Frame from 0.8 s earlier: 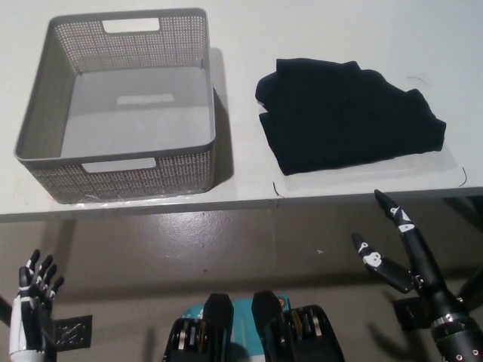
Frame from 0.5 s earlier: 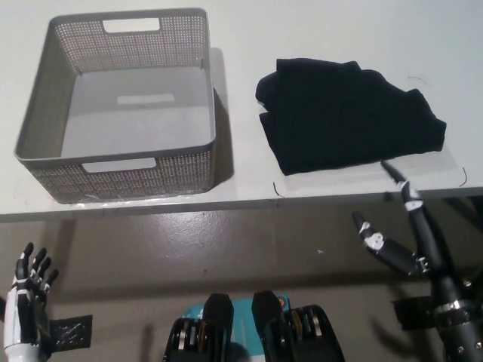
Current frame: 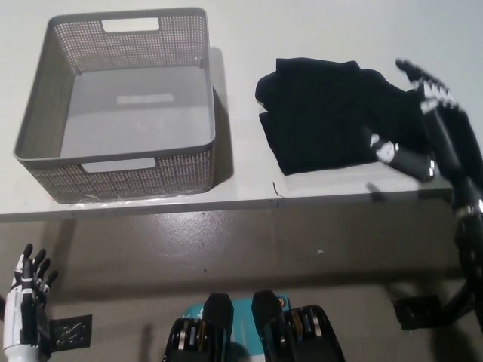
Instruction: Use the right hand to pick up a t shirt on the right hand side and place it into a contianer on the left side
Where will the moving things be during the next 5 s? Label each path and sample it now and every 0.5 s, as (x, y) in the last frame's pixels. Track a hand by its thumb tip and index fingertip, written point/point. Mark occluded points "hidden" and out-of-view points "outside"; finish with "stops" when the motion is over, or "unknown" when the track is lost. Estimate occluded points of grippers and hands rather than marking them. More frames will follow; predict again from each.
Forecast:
black t-shirt: (343, 117) (343, 117) (343, 116) (340, 111) (338, 94) (329, 56) (219, 12) (137, 33) (136, 104) (139, 120) (139, 120)
left hand: (28, 261)/(29, 245) (24, 261)/(32, 244) (27, 257)/(32, 240) (26, 253)/(34, 237) (18, 253)/(33, 235) (19, 255)/(35, 239) (26, 257)/(40, 243) (51, 255)/(64, 241) (91, 252)/(79, 234) (95, 261)/(77, 240) (77, 262)/(75, 248)
right hand: (365, 130)/(398, 63) (351, 157)/(372, 95) (350, 170)/(367, 108) (351, 157)/(363, 105) (355, 88)/(370, 67) (333, 23)/(349, 11) (240, 2)/(257, 0) (149, 0)/(165, 0) (122, 20)/(138, 0) (166, 18)/(189, 0) (255, 108)/(283, 63)

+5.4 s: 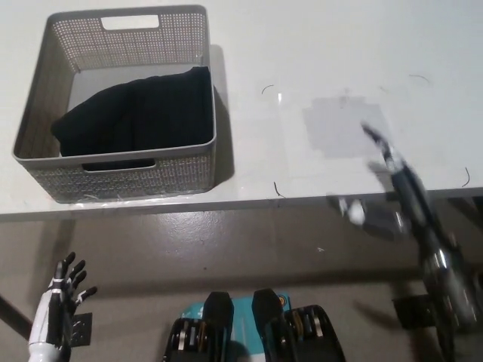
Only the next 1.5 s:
right hand: (332, 199)/(364, 126) (353, 291)/(384, 231) (358, 291)/(390, 233) (363, 281)/(397, 221)

